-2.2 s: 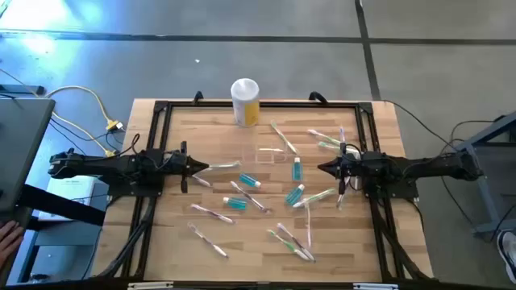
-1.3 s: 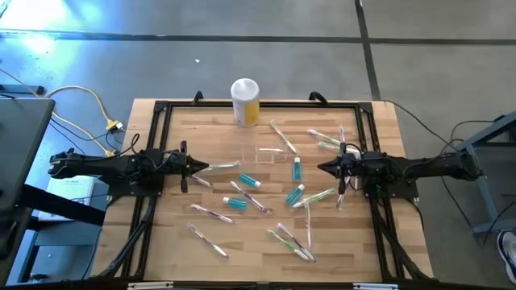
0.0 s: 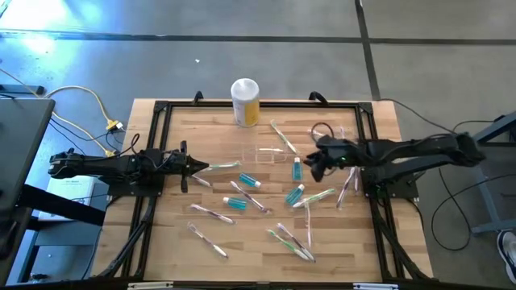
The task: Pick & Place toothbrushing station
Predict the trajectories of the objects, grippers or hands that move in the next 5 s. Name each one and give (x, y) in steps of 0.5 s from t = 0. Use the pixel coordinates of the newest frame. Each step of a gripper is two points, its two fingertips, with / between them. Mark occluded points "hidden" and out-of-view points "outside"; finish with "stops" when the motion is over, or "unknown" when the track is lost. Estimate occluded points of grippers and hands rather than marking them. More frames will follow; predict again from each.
robot's right gripper: (302, 161)/(305, 157) (300, 157)/(306, 153) (294, 160)/(300, 157) (293, 160)/(300, 157) (298, 158)/(298, 158) (300, 159)/(300, 159) (294, 172)/(294, 172) (294, 178)/(298, 169) (294, 179)/(297, 169) (295, 186)/(297, 176) (295, 188)/(297, 178)

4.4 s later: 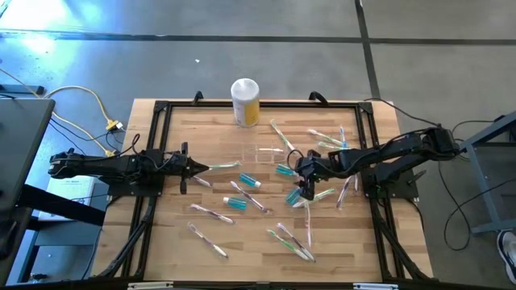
robot's right gripper: (294, 184)/(297, 174) (295, 187)/(297, 178) (295, 188)/(297, 178) (295, 189)/(297, 179) (296, 189)/(297, 180) (301, 186)/(301, 186) (300, 187)/(300, 187) (304, 191)/(304, 191) stops

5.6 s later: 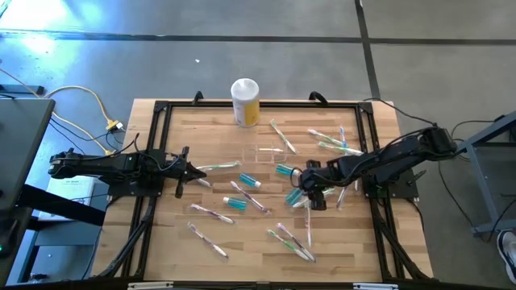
small blue mouthwash bottle: (294, 194) (293, 193) (293, 193) (293, 193) (293, 193) (289, 192) (282, 190) (275, 188) (274, 189) (272, 189) (271, 184)
robot's left gripper: (206, 176)/(206, 176) (206, 176)/(206, 176) (206, 176)/(206, 176) (206, 176)/(206, 176) (203, 166)/(203, 166) (216, 171)/(216, 171) (231, 174)/(230, 180) (245, 179)/(244, 186) (262, 182)/(261, 188) stops
robot's right gripper: (304, 195)/(303, 186) (301, 192)/(300, 184) (301, 195)/(300, 187) (301, 194)/(301, 190) (301, 193)/(300, 189) (301, 193)/(300, 189) (295, 189)/(294, 185) (283, 186)/(282, 182) (280, 187)/(279, 183) (280, 185)/(279, 182) (278, 178)/(277, 174)

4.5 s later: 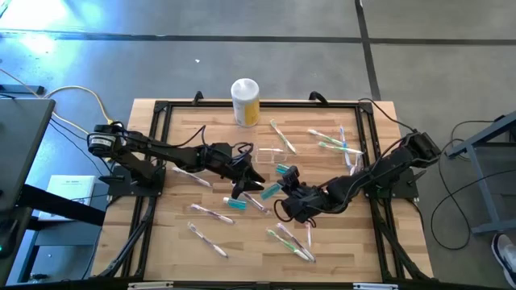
small blue mouthwash bottle: (272, 189) (271, 184) (269, 178) (267, 173) (267, 173) (266, 171) (260, 170) stops
robot's left gripper: (265, 182)/(264, 189) (265, 182)/(264, 189) (265, 178)/(265, 185) (266, 174)/(266, 182) (266, 175)/(266, 178) (266, 175)/(266, 178) (257, 170)/(257, 174) (258, 176)/(257, 180) (258, 165)/(257, 169) (260, 174)/(259, 178) (260, 173)/(259, 177)
robot's right gripper: (280, 185)/(279, 182) (278, 178)/(277, 174) (276, 175)/(275, 172) (275, 172)/(273, 168) (275, 172)/(273, 168) (280, 173)/(281, 165) (299, 175)/(303, 168) (316, 177)/(321, 170) (303, 174)/(308, 169) (279, 182)/(280, 174) (274, 185)/(275, 169)

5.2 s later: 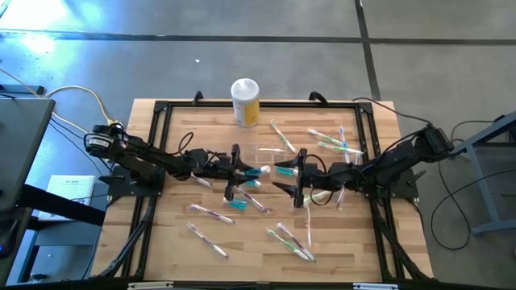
small blue mouthwash bottle: (257, 172) (256, 173) (256, 174) (258, 175) (259, 176) (262, 175) (263, 162) (265, 149) (267, 139) (269, 144) (271, 148)
robot's left gripper: (260, 173)/(259, 177) (260, 174)/(260, 178) (260, 175)/(260, 179) (262, 175)/(261, 179) (262, 175)/(261, 179) (260, 172)/(259, 184) (249, 168)/(249, 181) (239, 165)/(240, 177) stops
robot's right gripper: (272, 183)/(274, 166) (264, 183)/(267, 167) (263, 182)/(265, 168) (263, 181)/(264, 171) (264, 179)/(264, 173) (268, 178)/(268, 173) (273, 167)/(274, 162) (275, 134)/(277, 130) (268, 142)/(270, 138) (271, 146)/(273, 143) (272, 148)/(274, 144)

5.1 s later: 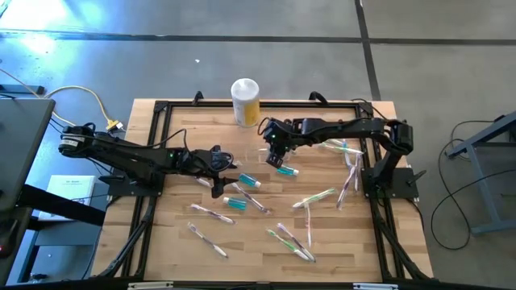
robot's left gripper: (237, 168)/(238, 180) (237, 168)/(238, 180) (237, 169)/(238, 181) (237, 172)/(238, 184) (236, 172)/(237, 184) (229, 170)/(230, 182) (211, 164)/(211, 174) (209, 156)/(209, 166) (209, 162)/(208, 171) (207, 165)/(207, 172) (204, 162)/(204, 163)
robot's right gripper: (271, 150)/(273, 146) (272, 154)/(274, 151) (272, 147)/(274, 144) (270, 150)/(273, 146) (270, 146)/(274, 141) (276, 147)/(280, 141) (297, 169)/(300, 162) (302, 181)/(306, 174) (297, 187)/(300, 180) stops

